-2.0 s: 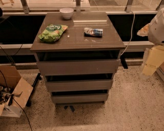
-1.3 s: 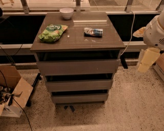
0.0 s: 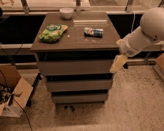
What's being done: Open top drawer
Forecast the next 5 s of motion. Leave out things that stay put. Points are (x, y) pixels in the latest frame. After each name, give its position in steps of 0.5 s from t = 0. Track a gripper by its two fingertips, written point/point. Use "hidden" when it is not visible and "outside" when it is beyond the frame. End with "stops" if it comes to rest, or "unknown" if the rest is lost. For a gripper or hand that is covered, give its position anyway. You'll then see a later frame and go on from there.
grey top drawer: (78, 64) (78, 64) (78, 64) (78, 64) (78, 64) (78, 64) (78, 64) (78, 65) (78, 67) (78, 67) (78, 68)
robot gripper with yellow fingers: (116, 43)/(111, 72) (115, 46)/(110, 75) (115, 51)/(109, 78) (111, 53)/(104, 77) (107, 55)/(100, 77) (104, 57)/(97, 77) (103, 58)/(98, 73) (102, 60)/(100, 68) (101, 62)/(100, 67) (101, 62)/(100, 67) (101, 65)/(100, 70)

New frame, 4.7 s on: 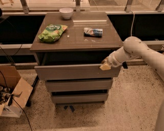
grey top drawer: (78, 67) (78, 68) (78, 68) (78, 68) (78, 68) (78, 68) (78, 68) (78, 69) (78, 70) (79, 72) (79, 74)
robot gripper with yellow fingers: (101, 62)/(100, 68) (101, 65)/(100, 70) (101, 65)/(100, 70) (100, 61)/(97, 73) (101, 61)/(98, 73) (104, 62)/(101, 73) (106, 64)/(104, 73) (106, 66)/(104, 72) (106, 68)/(105, 73) (108, 71)/(106, 76) (109, 73)/(108, 78)

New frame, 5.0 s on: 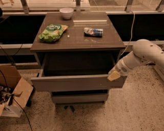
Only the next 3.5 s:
grey top drawer: (79, 74) (79, 75) (79, 75) (79, 79) stops
robot gripper with yellow fingers: (109, 73)/(108, 78) (114, 75)/(110, 84) (120, 75)/(110, 93) (120, 79)/(111, 96) (117, 73)/(109, 95) (110, 68)/(107, 94) (107, 70)/(107, 97) (111, 76)/(112, 99)

